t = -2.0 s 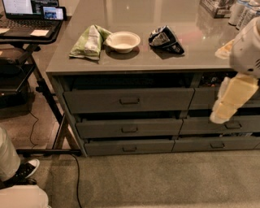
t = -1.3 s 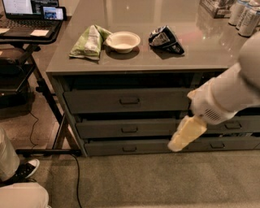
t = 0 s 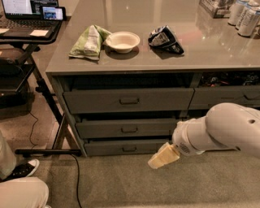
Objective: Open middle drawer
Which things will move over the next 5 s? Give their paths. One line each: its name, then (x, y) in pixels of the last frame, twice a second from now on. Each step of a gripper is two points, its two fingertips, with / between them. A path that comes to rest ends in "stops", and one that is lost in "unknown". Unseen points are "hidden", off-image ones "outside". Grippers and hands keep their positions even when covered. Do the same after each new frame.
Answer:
robot gripper: (151, 165)/(178, 124) (151, 160)/(179, 122) (150, 152)/(181, 121) (153, 139)/(172, 123) (157, 131)/(167, 124) (158, 126)/(164, 123) (157, 124)/(163, 122) (156, 124)/(162, 122) (154, 122)/(160, 121) (151, 119)/(157, 118) (149, 117)/(155, 115)

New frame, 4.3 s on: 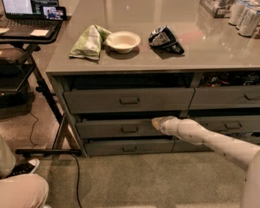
robot gripper: (152, 121)/(158, 119) (150, 117)/(156, 116) (147, 116)/(154, 115) (146, 116)/(152, 115) (145, 116)/(152, 115) (145, 116)/(150, 115) (144, 117)/(150, 115) (144, 118)/(150, 116) (145, 119)/(151, 117) (146, 121)/(152, 118) (148, 123)/(154, 120)

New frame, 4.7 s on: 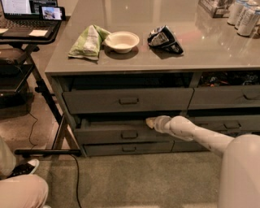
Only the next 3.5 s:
gray drawer with metal handle: (129, 131) (130, 132) (130, 134) (130, 136) (130, 139) (130, 140) (131, 144) (131, 148)
robot gripper: (146, 121)/(152, 119) (149, 124)/(155, 121) (151, 127)/(158, 123) (153, 130)/(161, 125) (155, 134)/(163, 126) (158, 140)/(169, 125) (159, 147)/(169, 125) (161, 154)/(168, 125)

